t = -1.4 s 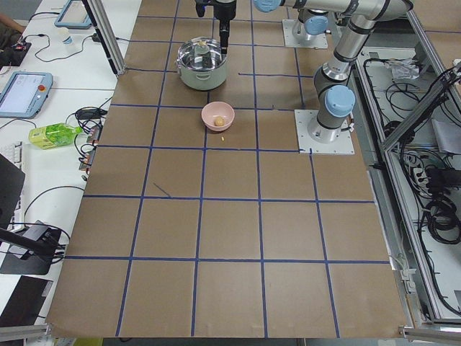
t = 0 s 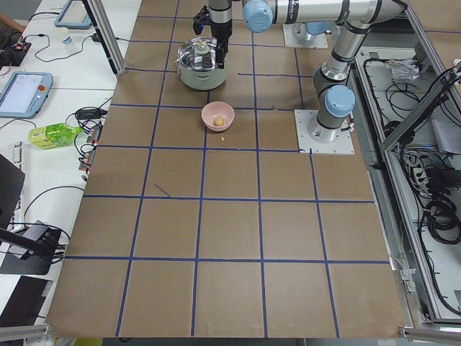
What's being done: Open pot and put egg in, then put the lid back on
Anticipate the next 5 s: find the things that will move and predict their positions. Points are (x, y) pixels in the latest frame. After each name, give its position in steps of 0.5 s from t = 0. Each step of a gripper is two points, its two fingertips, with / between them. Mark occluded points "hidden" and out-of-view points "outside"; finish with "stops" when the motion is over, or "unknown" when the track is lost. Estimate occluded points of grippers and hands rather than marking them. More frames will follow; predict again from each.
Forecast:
robot's left gripper: (222, 69)/(225, 54) (213, 83)/(222, 70) (207, 102)/(219, 91) (209, 112)/(222, 103) (208, 116)/(223, 108) (209, 118)/(224, 110) (208, 118)/(224, 111) (210, 122)/(227, 115) (212, 123)/(228, 116) (212, 125)/(228, 118) (213, 125)/(225, 120)
robot's right gripper: outside (219, 3)/outside (213, 17)/(212, 7) (203, 34)/(204, 23) (204, 50)/(205, 40) (203, 52)/(203, 42) (203, 53)/(203, 43) (203, 53)/(203, 43) (203, 53)/(203, 44) (202, 52)/(203, 46) (201, 47)/(201, 41)

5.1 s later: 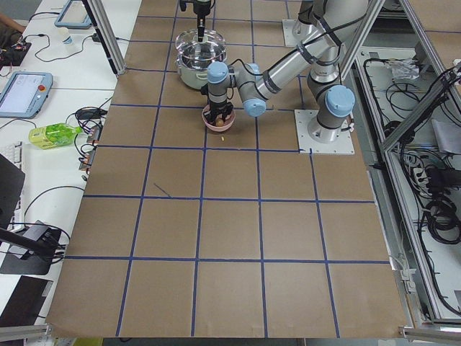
brown egg: (219, 123) (219, 122) (218, 121) (215, 110) (210, 89) (204, 68) (205, 64) (206, 61) (205, 62) hidden hidden
robot's left gripper: (214, 125)/(224, 121) (214, 124)/(223, 120) (215, 124)/(222, 120) (212, 120)/(220, 116) (206, 103)/(213, 97) (199, 74)/(204, 68) (202, 66)/(205, 59) (202, 66)/(205, 59) (199, 67)/(203, 61) (193, 59)/(198, 50) (203, 64)/(206, 52)
robot's right gripper: (201, 44)/(201, 38) (207, 17)/(207, 11) outside outside outside outside outside outside outside outside outside

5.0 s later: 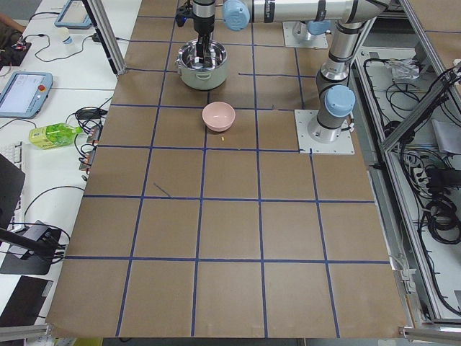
glass pot lid: hidden hidden (202, 41) (202, 44) (202, 49) (202, 52) stops
robot's left gripper: (202, 63)/(206, 52) (221, 58)/(223, 46) (225, 58)/(226, 46) (226, 58)/(226, 44) stops
robot's right gripper: outside (207, 17)/(207, 11) (204, 40)/(205, 33) (205, 45)/(206, 38) (205, 46)/(205, 40) (204, 50)/(204, 44) stops

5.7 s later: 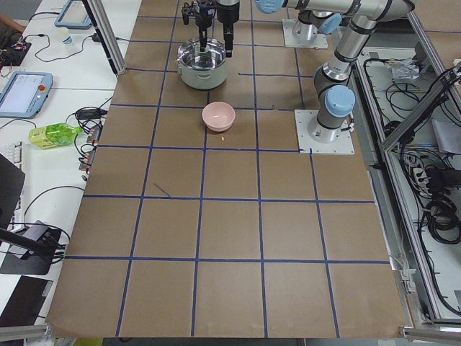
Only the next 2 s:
robot's right gripper: (203, 53)/(203, 46) (203, 49)/(202, 37) (207, 20)/(209, 9) outside outside

